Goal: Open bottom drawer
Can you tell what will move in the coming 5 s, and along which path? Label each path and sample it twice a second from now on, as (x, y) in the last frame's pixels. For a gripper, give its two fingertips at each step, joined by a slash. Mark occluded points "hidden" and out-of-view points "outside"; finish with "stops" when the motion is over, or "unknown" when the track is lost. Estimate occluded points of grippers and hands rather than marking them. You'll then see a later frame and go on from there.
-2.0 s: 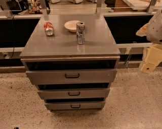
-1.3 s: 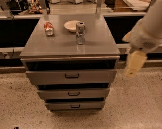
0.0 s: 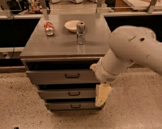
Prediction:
robot gripper with yellow fingers: (90, 67)/(97, 106) (86, 78)/(93, 116) (89, 80)/(95, 117) (93, 86)/(99, 120) (94, 88)/(99, 121) (93, 88)/(96, 119) (91, 89)/(93, 117) (90, 91)/(93, 119) (88, 94)/(93, 120) (88, 99)/(94, 124) (88, 103)/(94, 126)

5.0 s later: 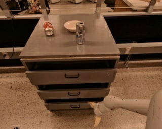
grey metal drawer with black handle: (75, 105) (75, 105) (75, 105) (75, 105) (75, 105) (75, 105) (75, 106) (75, 109) (75, 111) stops
robot gripper with yellow fingers: (88, 103)/(94, 126) (89, 102)/(94, 124) (90, 100)/(94, 121) (92, 99)/(94, 118) (93, 99)/(93, 116) (92, 100)/(92, 115) (92, 103)/(93, 118) (94, 109)/(97, 125) (97, 110)/(104, 128) (93, 106)/(98, 128) (87, 104)/(89, 123)

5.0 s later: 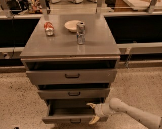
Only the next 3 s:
robot gripper with yellow fingers: (87, 104)/(89, 123) (85, 107)/(86, 115) (86, 110)/(86, 112) (87, 110)/(87, 111) (87, 109)/(88, 111) (88, 113)/(88, 114) (89, 116)/(89, 118)

